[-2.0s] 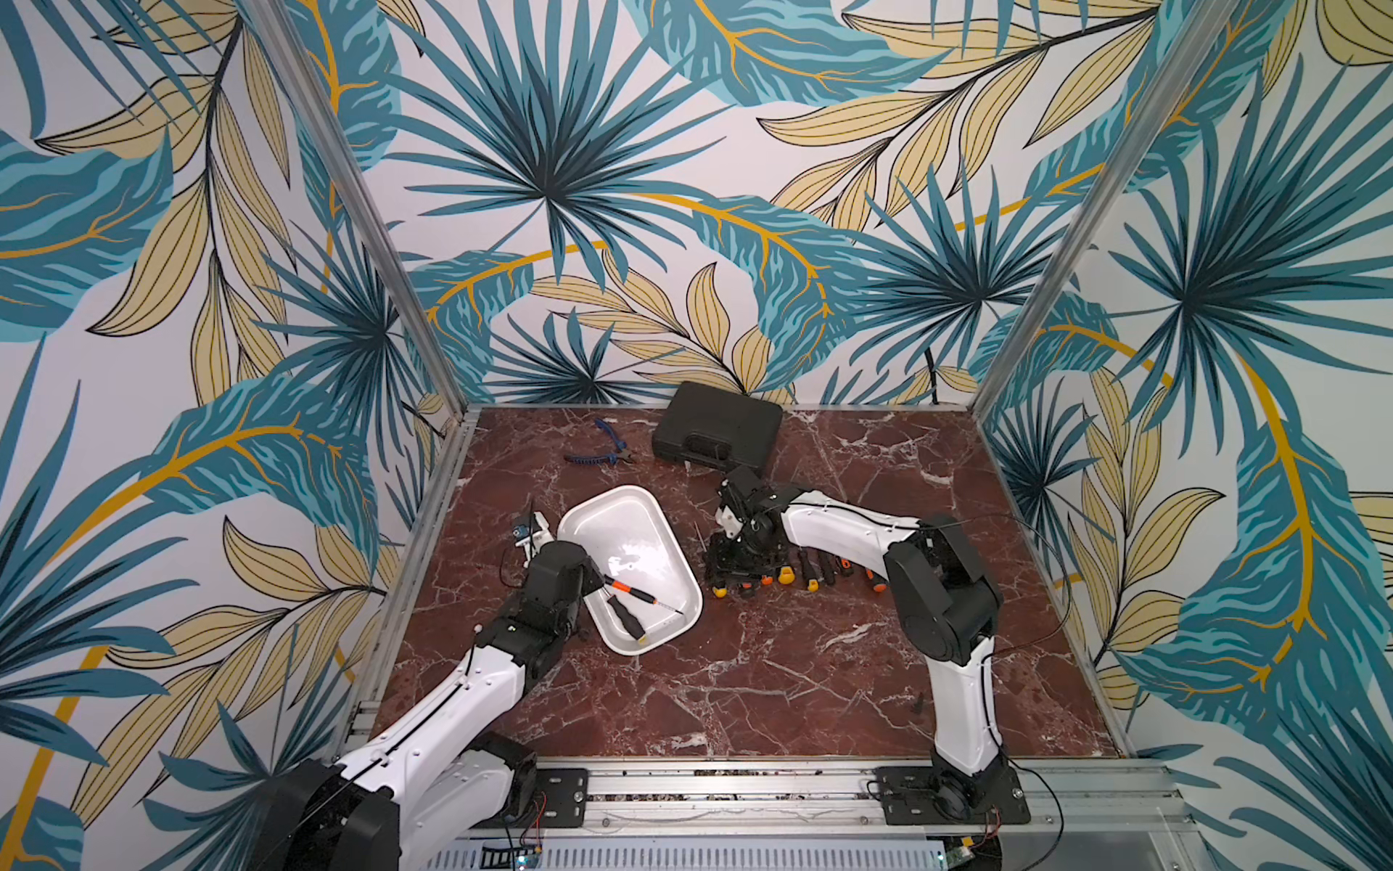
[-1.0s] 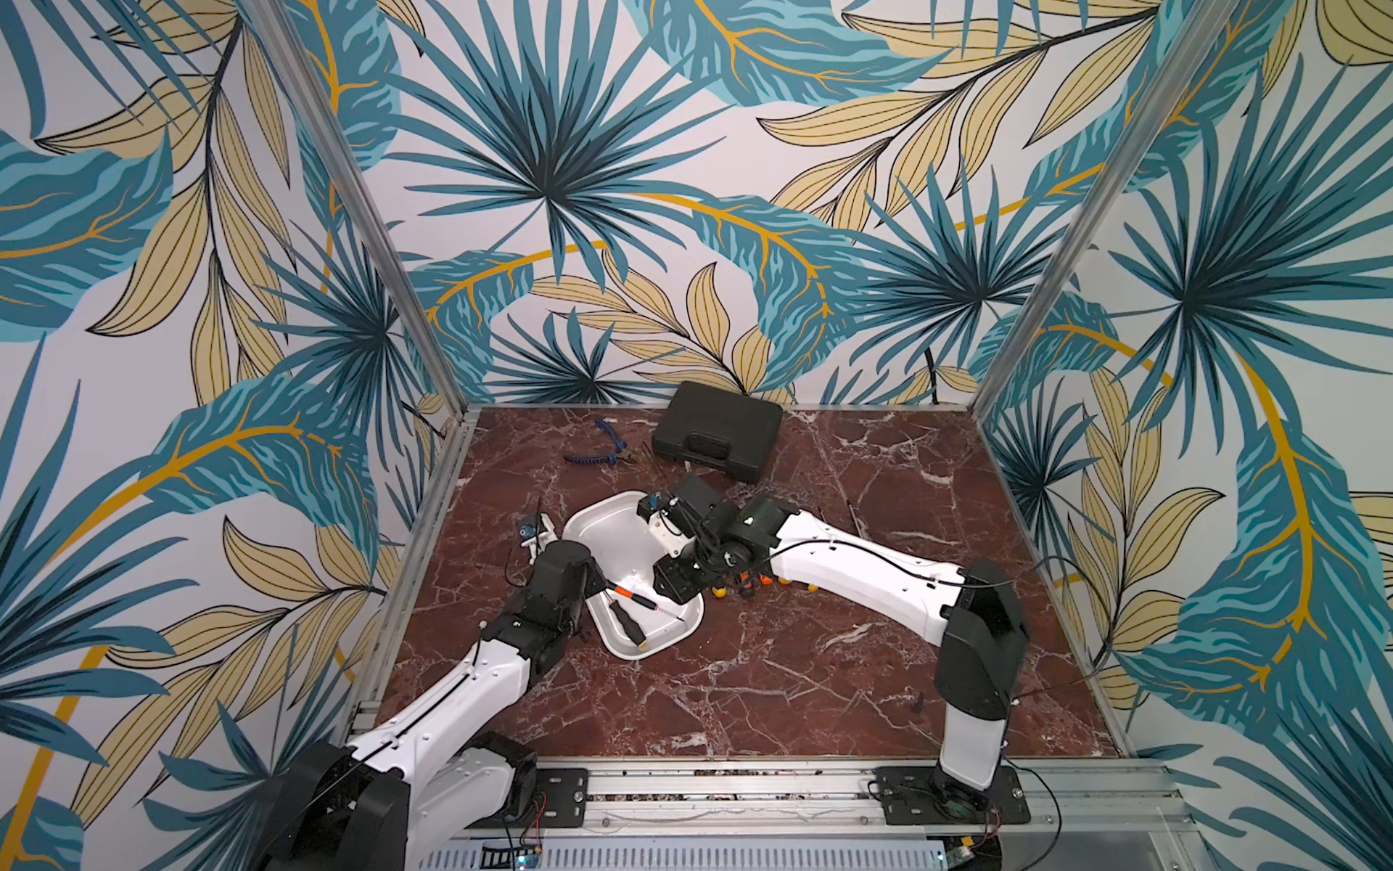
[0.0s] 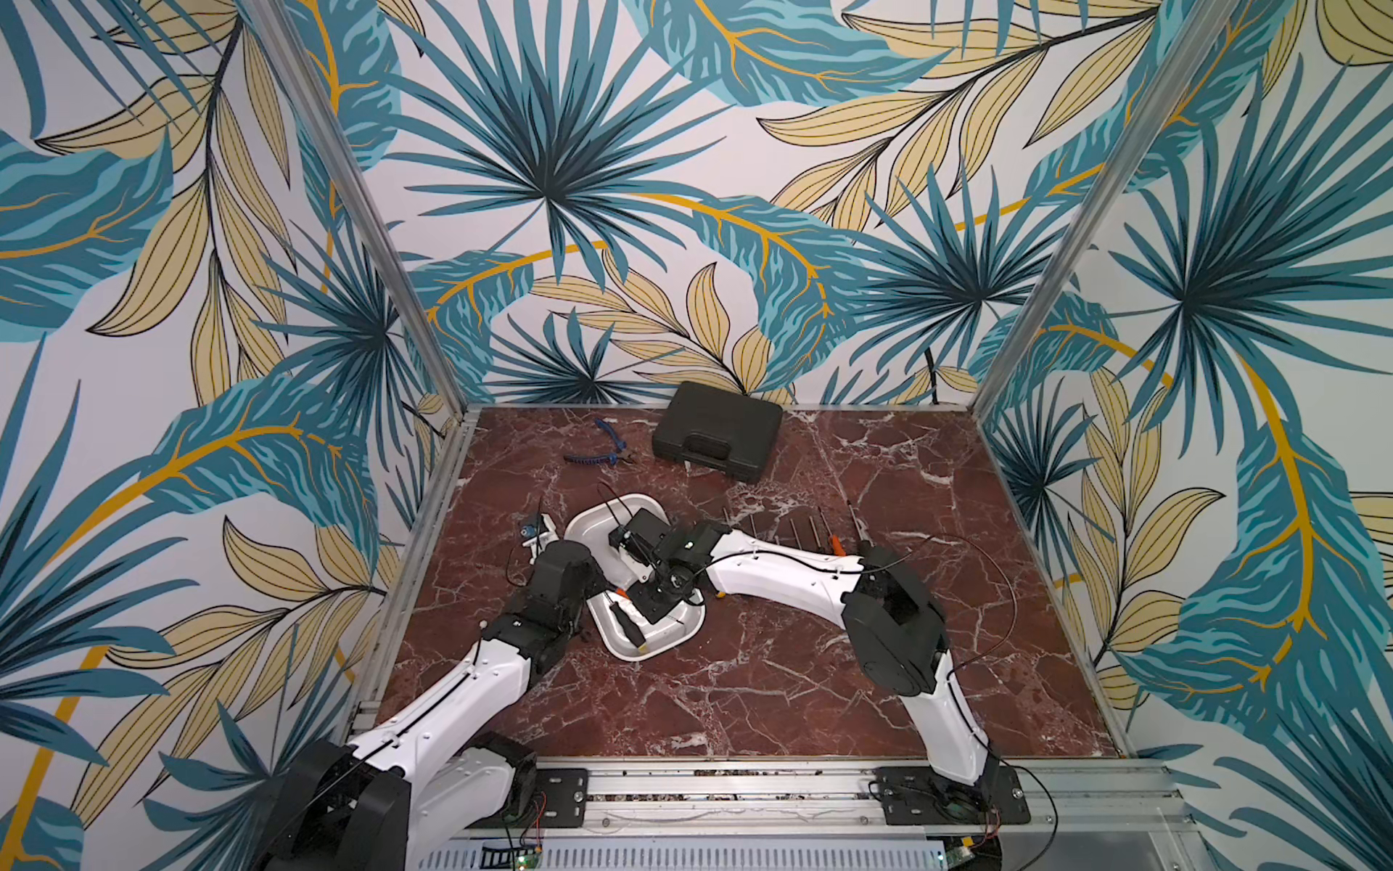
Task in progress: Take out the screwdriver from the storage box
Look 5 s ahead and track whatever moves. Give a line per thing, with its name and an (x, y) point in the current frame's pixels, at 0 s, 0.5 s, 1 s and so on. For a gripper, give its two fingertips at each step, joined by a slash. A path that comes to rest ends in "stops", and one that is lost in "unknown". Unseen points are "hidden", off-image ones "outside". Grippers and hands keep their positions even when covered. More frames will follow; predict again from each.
slim orange and black screwdriver: (629, 597) (631, 590) (645, 544) (727, 507) (830, 491) (886, 486) (892, 505) (886, 528) stops
right gripper: (633, 605)/(642, 594) (635, 598)/(642, 592) (651, 563)/(659, 558) (729, 532)/(739, 530) (824, 522)/(835, 519) (878, 517)/(888, 515) (886, 527)/(897, 525) (883, 541)/(895, 538) (869, 542)/(888, 537) (771, 535)/(786, 530) (655, 606)/(668, 595)

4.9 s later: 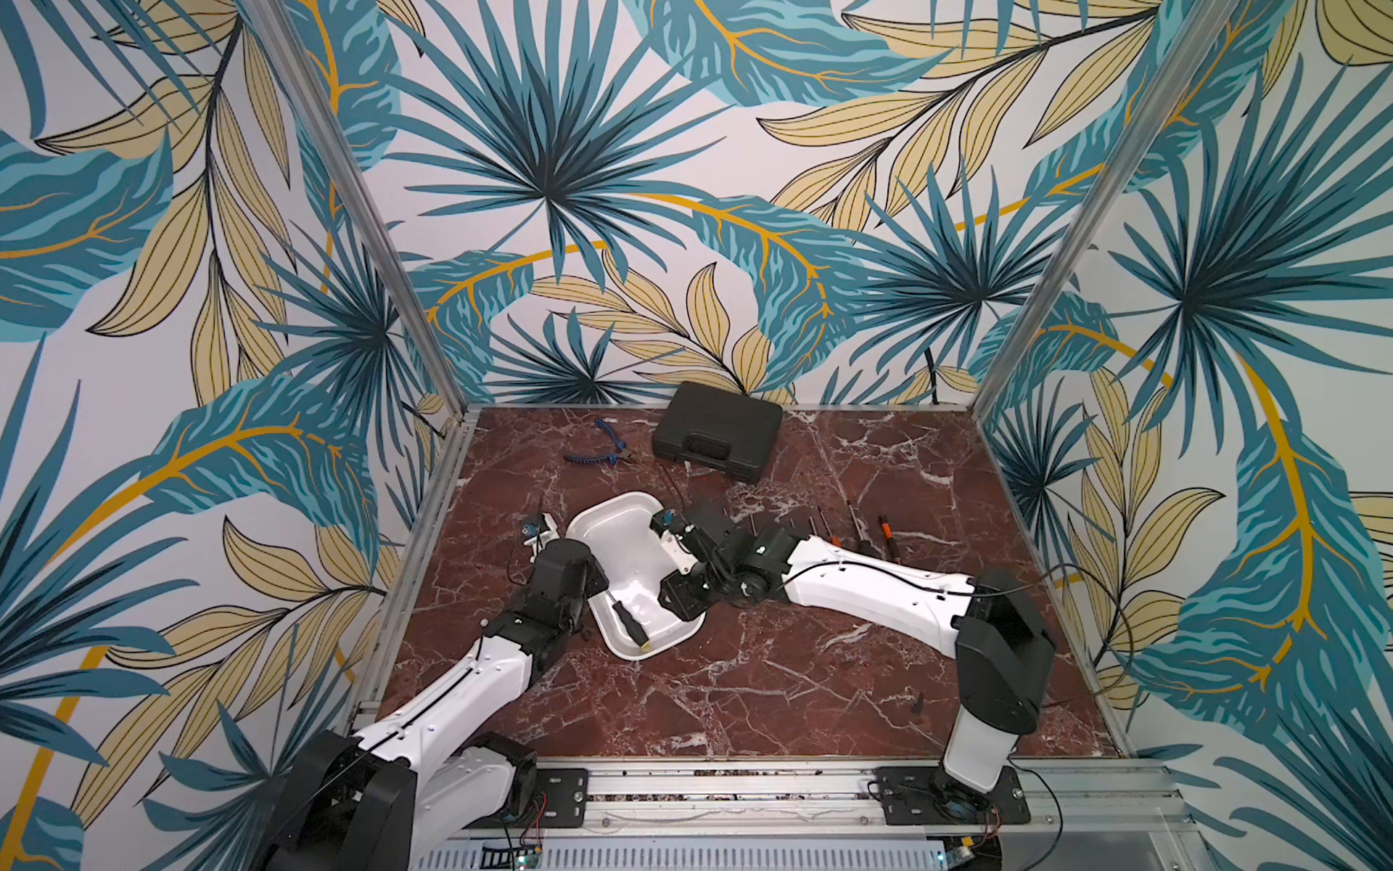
black screwdriver with yellow cap: (625, 616) (625, 616) (625, 616) (626, 607) (651, 551) (781, 490) (872, 505) (910, 524) (912, 540) stops
right gripper: (659, 603)/(673, 592) (625, 625)/(640, 614) (620, 627)/(635, 616) (626, 620)/(637, 614) (655, 586)/(666, 579) (781, 525)/(792, 523) (872, 534)/(884, 532) (909, 544)/(922, 541) stops

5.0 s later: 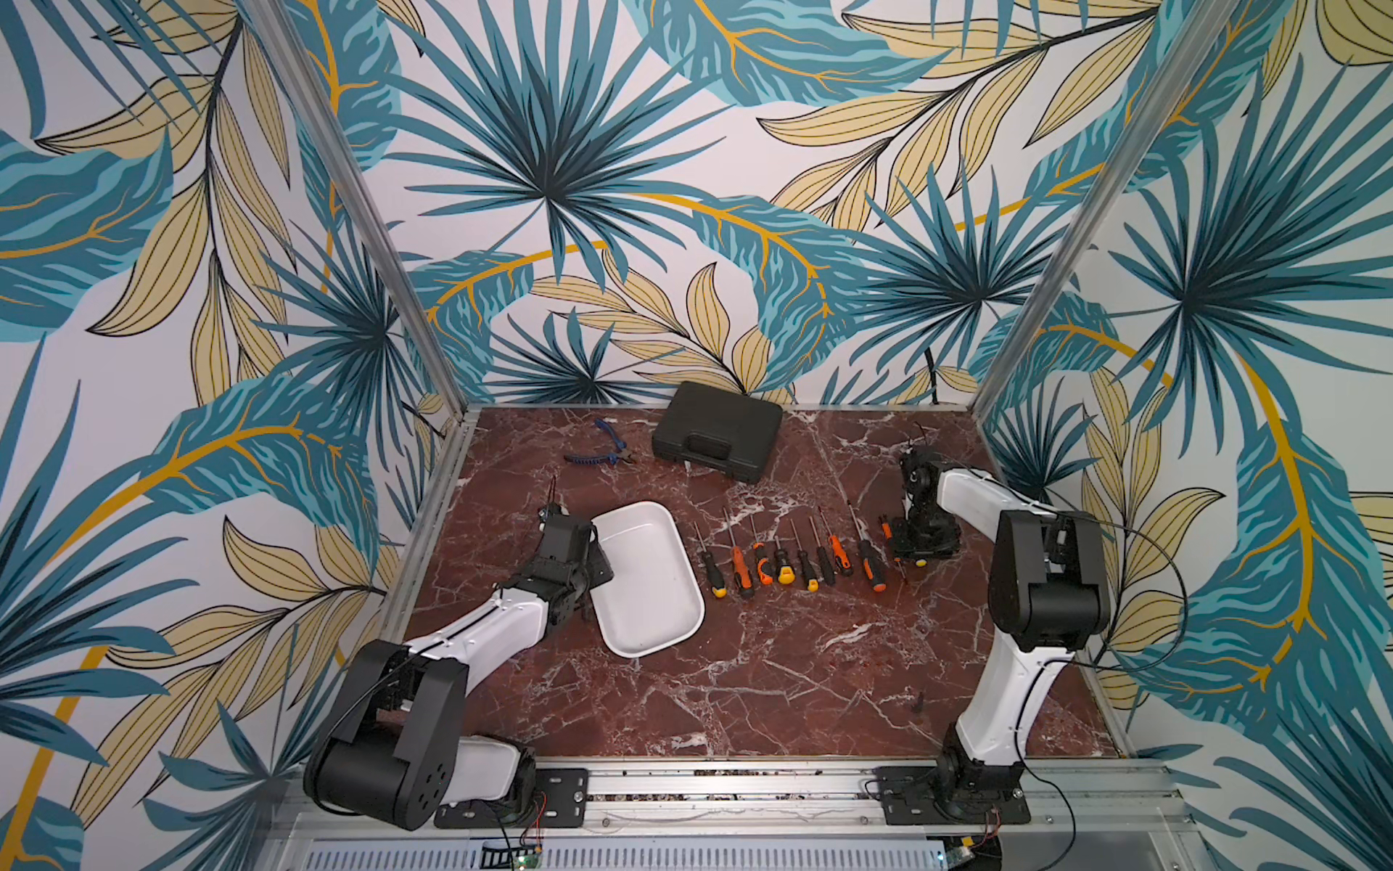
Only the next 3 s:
left gripper: (609, 577)/(596, 586) (616, 562)/(600, 573) (615, 544)/(598, 554) (598, 526)/(579, 527) (585, 540)/(570, 534) (572, 533)/(566, 516) (577, 533)/(570, 516)
right gripper: (905, 551)/(925, 547) (899, 531)/(917, 527) (889, 534)/(904, 523) (883, 551)/(893, 533) (880, 546)/(887, 526) stops

